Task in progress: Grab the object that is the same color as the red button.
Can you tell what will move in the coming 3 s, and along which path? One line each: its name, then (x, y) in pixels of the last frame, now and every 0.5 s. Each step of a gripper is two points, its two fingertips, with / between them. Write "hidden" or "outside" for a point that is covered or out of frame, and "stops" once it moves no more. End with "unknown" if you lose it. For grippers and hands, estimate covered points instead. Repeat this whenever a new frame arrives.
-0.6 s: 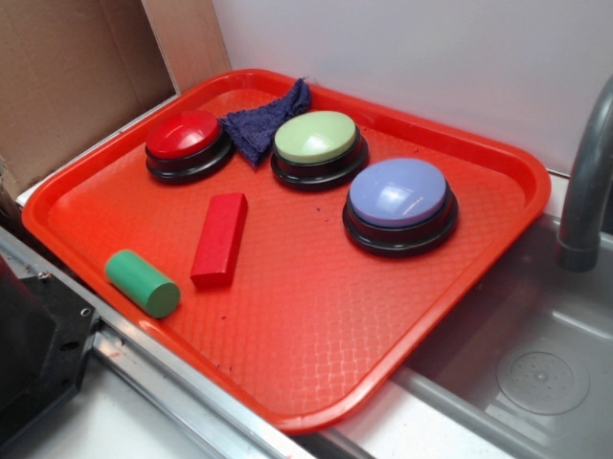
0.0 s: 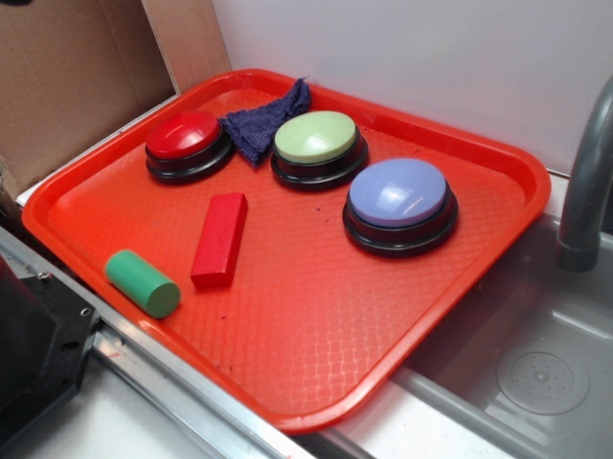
red rectangular block: (219, 240) (219, 240) (219, 240) (219, 240) (219, 240) (212, 224) (205, 209)
robot's right gripper: outside (38, 20)/(105, 24) (141, 131)/(216, 131) (181, 202)/(249, 194) (187, 228)/(254, 219) (200, 232)/(249, 229) (196, 223)/(245, 222)

